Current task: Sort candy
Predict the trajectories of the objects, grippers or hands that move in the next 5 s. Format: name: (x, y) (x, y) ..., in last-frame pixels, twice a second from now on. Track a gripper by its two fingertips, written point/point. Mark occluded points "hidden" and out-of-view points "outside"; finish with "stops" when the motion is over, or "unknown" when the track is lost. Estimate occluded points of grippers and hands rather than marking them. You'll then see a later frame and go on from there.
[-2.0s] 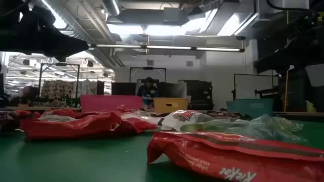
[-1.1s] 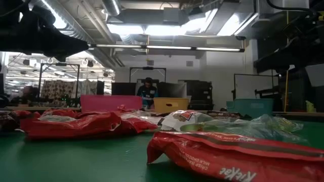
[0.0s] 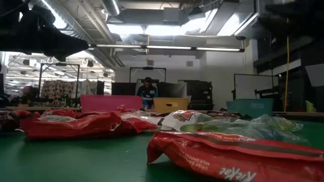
small orange wrapped candy: hidden hidden hidden hidden hidden hidden hidden (231, 94) (238, 85) (247, 73) (246, 75)
robot's right gripper: (265, 7)/(257, 18) outside (224, 45)/(223, 50) (219, 87)/(217, 88) (224, 111)/(222, 111) (225, 115)/(223, 114) (225, 115)/(224, 115) (219, 97)/(219, 97) (241, 73)/(241, 73) (238, 72)/(238, 72) (238, 74)/(238, 74)

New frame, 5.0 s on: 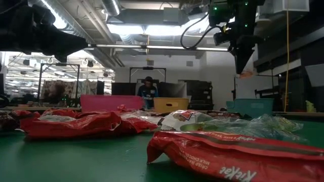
small red candy packet: (124, 110) (124, 110) (124, 110) (124, 110) (124, 110) (124, 110) (124, 110) (124, 110) (124, 111) (132, 95) (146, 68)
robot's left gripper: (87, 44)/(85, 41) (87, 44)/(85, 40) (88, 17)/(85, 10) (109, 29)/(108, 20) (110, 75)/(114, 67) (115, 94)/(120, 87) (120, 103)/(127, 97) (117, 107)/(124, 102) (114, 121)/(122, 116) (118, 118)/(119, 117) (133, 98)/(133, 98)
robot's right gripper: (238, 74)/(238, 74) (239, 74)/(238, 74) (236, 74)/(235, 74) (234, 73)/(233, 73) (229, 73)/(228, 73) (229, 73)/(228, 73) (229, 73)/(228, 73) (229, 73)/(228, 73) (228, 73)/(227, 73) stops

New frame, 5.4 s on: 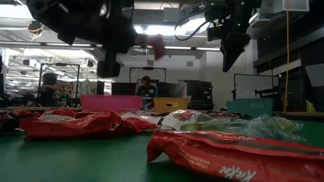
small red candy packet: (157, 47) (166, 6) (161, 10) (153, 40) (147, 61) hidden hidden hidden hidden hidden hidden
robot's left gripper: (150, 37)/(150, 37) outside (156, 7)/(156, 7) (149, 42)/(149, 42) (137, 74)/(137, 74) (131, 90)/(131, 90) (129, 92)/(131, 89) (139, 80)/(141, 77) (146, 75)/(147, 71) (148, 74)/(149, 70) (149, 74)/(150, 70)
robot's right gripper: (225, 72)/(224, 72) (225, 71)/(224, 72) (225, 71)/(224, 72) (225, 71)/(224, 72) (224, 69)/(223, 71) (219, 65)/(218, 68) (219, 65)/(218, 68) (221, 57)/(219, 62) (244, 63)/(239, 67) (253, 100)/(246, 100) (253, 117)/(247, 114)

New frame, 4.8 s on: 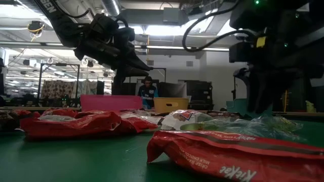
brown wrapped chocolate bar: (225, 115) (225, 115) (225, 115) (226, 115) (225, 112) (220, 98) (207, 78) (188, 69) (174, 78) (172, 89) hidden
robot's left gripper: (149, 73)/(150, 69) (149, 74)/(150, 70) (149, 74)/(150, 70) (149, 74)/(150, 70) (149, 73)/(150, 70) (149, 73)/(150, 70) (149, 73)/(150, 70) (149, 73)/(150, 70) (149, 73)/(150, 69) (149, 73)/(150, 69) (148, 64)/(148, 59)
robot's right gripper: (257, 113)/(250, 112) (249, 117)/(243, 115) (248, 124)/(243, 121) (244, 123)/(244, 123) (247, 119)/(246, 118) (233, 87)/(233, 87) (207, 55)/(207, 55) (186, 57)/(186, 57) (177, 67)/(177, 67) (177, 81)/(176, 81) (177, 82)/(176, 80)

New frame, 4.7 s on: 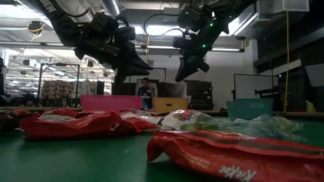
robot's left gripper: (149, 73)/(150, 69) (140, 58)/(139, 52) (77, 79)/(78, 71) (64, 115)/(65, 111) (72, 120)/(74, 117) (76, 118)/(78, 114) (89, 117)/(91, 114) (93, 118)/(96, 115) (96, 118)/(98, 116) (103, 118)/(104, 117) (112, 113)/(112, 113)
robot's right gripper: (177, 81)/(176, 81) (177, 82)/(176, 80) (179, 83)/(179, 82) (182, 85)/(181, 84) (181, 85)/(181, 84) (181, 85)/(181, 84) (181, 85)/(181, 84) (181, 85)/(181, 84) (181, 85)/(181, 84) (181, 85)/(181, 84) (182, 75)/(181, 74)

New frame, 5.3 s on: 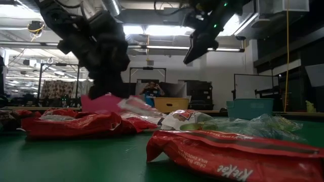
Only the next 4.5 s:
white and red candy packet: (138, 107) (143, 112) (144, 114) (144, 114) (144, 114) (144, 114) (144, 114) (152, 107) (170, 87) (180, 74)
robot's left gripper: (129, 96)/(129, 96) (157, 54)/(157, 54) (159, 45)/(159, 45) (143, 67)/(144, 59) (140, 91)/(140, 87) (133, 120)/(132, 119) (133, 124)/(132, 124) (139, 121)/(139, 120) (176, 81)/(179, 77) (172, 81)/(176, 79)
robot's right gripper: (185, 63)/(184, 62) (193, 45)/(191, 45) (200, 32)/(197, 32) stops

